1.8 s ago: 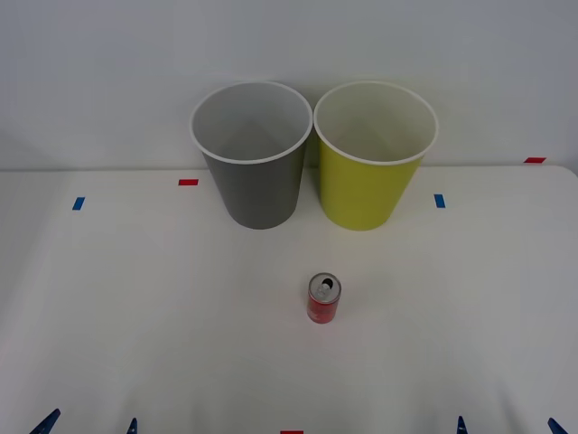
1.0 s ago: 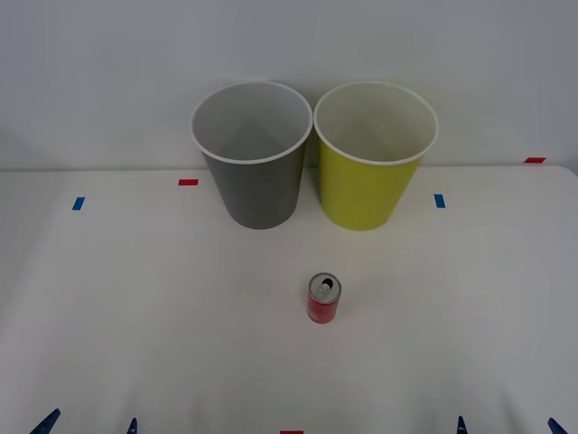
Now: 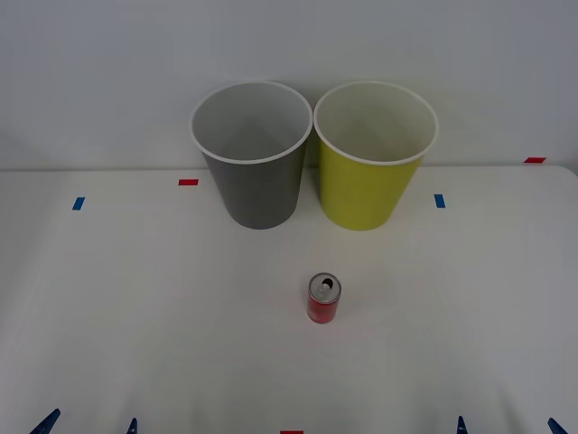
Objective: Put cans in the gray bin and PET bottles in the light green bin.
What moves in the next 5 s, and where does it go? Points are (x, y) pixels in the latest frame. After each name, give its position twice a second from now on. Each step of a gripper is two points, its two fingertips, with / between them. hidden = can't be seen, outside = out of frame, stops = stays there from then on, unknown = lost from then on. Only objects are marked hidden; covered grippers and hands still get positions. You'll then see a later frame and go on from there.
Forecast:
left gripper: (59, 410)/(135, 419) (59, 410)/(135, 419) (59, 410)/(135, 419) (70, 406)/(144, 421) (109, 356)/(172, 388) (154, 336)/(211, 375) (195, 317)/(247, 362) (229, 302)/(279, 347) (263, 286)/(311, 332) (288, 274)/(336, 317) (303, 269)/(347, 306)

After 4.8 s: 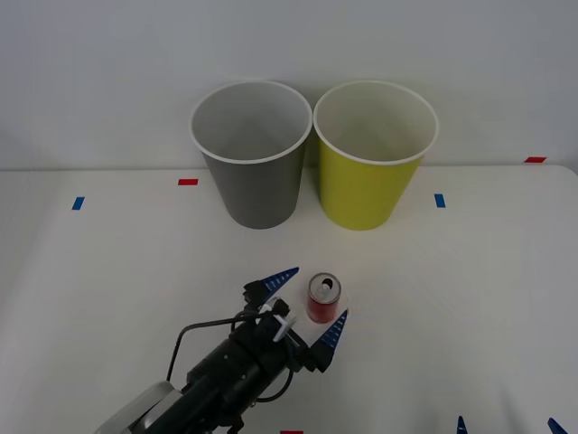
red soda can: (323, 297) (322, 297) (321, 295) (319, 294) (293, 273) (265, 251) (235, 223) (193, 156) (201, 95) (237, 67) (255, 61)
left gripper: (299, 268)/(348, 309) (309, 271)/(346, 301) (316, 273)/(344, 293) (312, 274)/(338, 290) (284, 251)/(314, 267) (254, 227)/(289, 243) (221, 197)/(262, 212) (175, 129)/(221, 145) (185, 70)/(230, 84) (222, 46)/(264, 57) (241, 42)/(280, 51)

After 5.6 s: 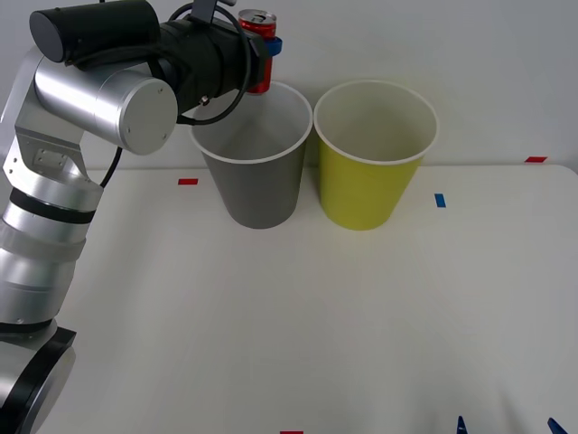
left gripper: (242, 33)/(280, 41) (245, 31)/(291, 39) (227, 35)/(295, 50) (200, 93)/(267, 119) (170, 142)/(239, 167) (140, 185)/(211, 209) (124, 227)/(194, 249) (114, 268)/(184, 287) (105, 309)/(173, 325) (87, 349)/(158, 362) (81, 366)/(154, 378)

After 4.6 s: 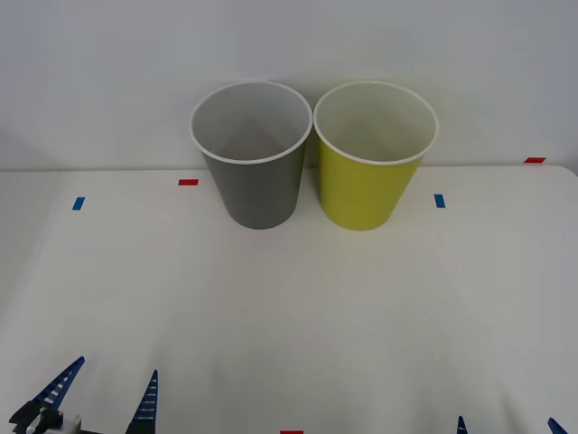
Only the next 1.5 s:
left gripper: (84, 357)/(155, 370) (81, 368)/(153, 380) (78, 379)/(151, 390) (75, 388)/(150, 398)

